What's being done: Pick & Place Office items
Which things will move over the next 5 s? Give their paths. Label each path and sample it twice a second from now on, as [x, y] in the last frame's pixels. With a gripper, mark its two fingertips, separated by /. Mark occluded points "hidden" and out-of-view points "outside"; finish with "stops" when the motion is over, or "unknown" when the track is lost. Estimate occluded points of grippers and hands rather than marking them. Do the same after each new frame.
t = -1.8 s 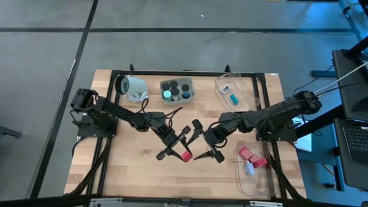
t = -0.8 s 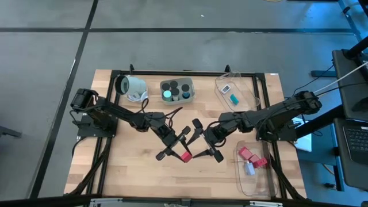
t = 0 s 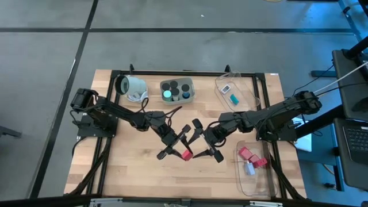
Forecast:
red eraser block: [187, 155] [189, 153] [188, 154] [188, 153] [191, 145] [191, 145] [189, 144] [192, 144] [212, 113] hidden hidden
robot's left gripper: [192, 154]/[187, 160] [187, 165]/[181, 170] [193, 153]/[191, 160] [191, 149]/[191, 155] [195, 141]/[195, 147] [194, 142]/[194, 148] [196, 139]/[196, 147] [199, 128]/[200, 137] [193, 111]/[197, 120] [188, 111]/[193, 119] [195, 126]/[197, 134]
robot's right gripper: [192, 158]/[185, 146] [200, 150]/[194, 138] [197, 155]/[194, 144] [197, 153]/[193, 142] [195, 149]/[192, 138] [195, 146]/[193, 142] [195, 146]/[194, 143] [195, 146]/[194, 143] [213, 115]/[214, 112] [235, 91]/[237, 90] [238, 88]/[240, 87]

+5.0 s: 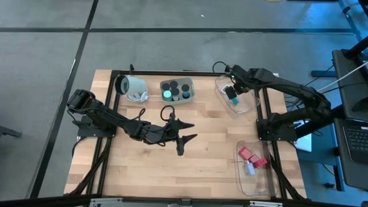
robot's left gripper: [195, 126]/[197, 134] [193, 131]/[196, 140] [193, 131]/[195, 141] [193, 131]/[195, 141] [193, 131]/[195, 141] [188, 128]/[190, 137] [173, 122]/[175, 132] [159, 115]/[161, 125] stops
robot's right gripper: [238, 88]/[240, 87] [230, 94]/[233, 93] [228, 97]/[230, 96] [226, 98]/[228, 97] [223, 98]/[231, 94] [225, 92]/[235, 87] [232, 91]/[240, 83] [225, 109]/[231, 98] [222, 124]/[225, 113] [225, 124]/[227, 113] [226, 128]/[226, 116]

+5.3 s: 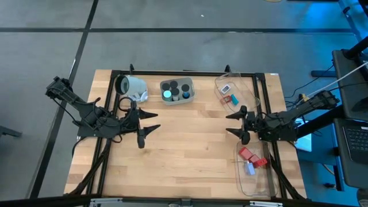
robot's left gripper: [158, 115]/[161, 125] [157, 114]/[160, 123] [161, 111]/[166, 119] [170, 116]/[174, 124] [155, 106]/[160, 112] [146, 101]/[150, 105] [144, 101]/[147, 105] [143, 100]/[146, 104] [142, 98]/[145, 102] [141, 98]/[144, 101] [139, 96]/[141, 99]
robot's right gripper: [226, 128]/[226, 117] [226, 129]/[226, 117] [225, 125]/[227, 114] [225, 125]/[227, 114] [225, 125]/[227, 114] [225, 125]/[227, 114] [225, 125]/[227, 114] [225, 125]/[227, 114] [225, 125]/[227, 114] [229, 120]/[230, 110] [235, 105]/[237, 97]

